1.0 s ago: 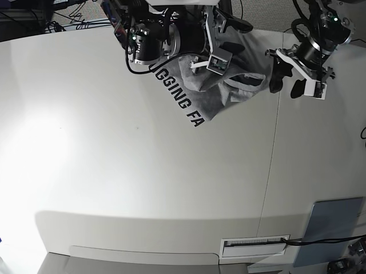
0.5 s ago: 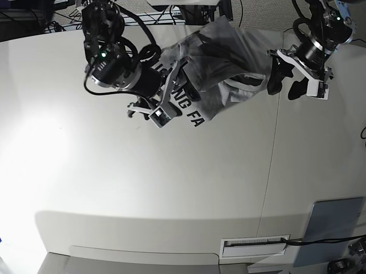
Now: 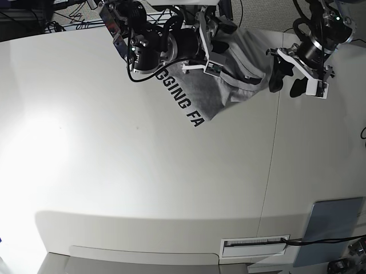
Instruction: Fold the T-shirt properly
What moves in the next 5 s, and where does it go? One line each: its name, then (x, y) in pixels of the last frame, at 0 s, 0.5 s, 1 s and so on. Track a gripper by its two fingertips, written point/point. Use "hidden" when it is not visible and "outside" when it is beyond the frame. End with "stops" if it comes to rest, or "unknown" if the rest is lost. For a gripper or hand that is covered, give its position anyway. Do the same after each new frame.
gray T-shirt with black lettering: (210, 72) (210, 71) (210, 70) (209, 72) (205, 81) (201, 90) (204, 89) stops
robot's left gripper: (291, 96)/(272, 91) (268, 92)/(261, 89) (235, 53)/(233, 52) (234, 69)/(232, 69) (243, 122)/(241, 121) (257, 101)/(255, 100) (261, 99)/(259, 99) (249, 130)/(247, 130) (260, 131)/(258, 131) (276, 57)/(274, 57) outside
robot's right gripper: (230, 22)/(224, 39) (207, 85)/(197, 96) (206, 104)/(206, 105) (175, 110)/(175, 110) (156, 82)/(155, 82) (128, 104)/(128, 104) (157, 83)/(157, 83) (175, 60)/(174, 60) (144, 81)/(144, 82) (98, 37)/(97, 37) outside

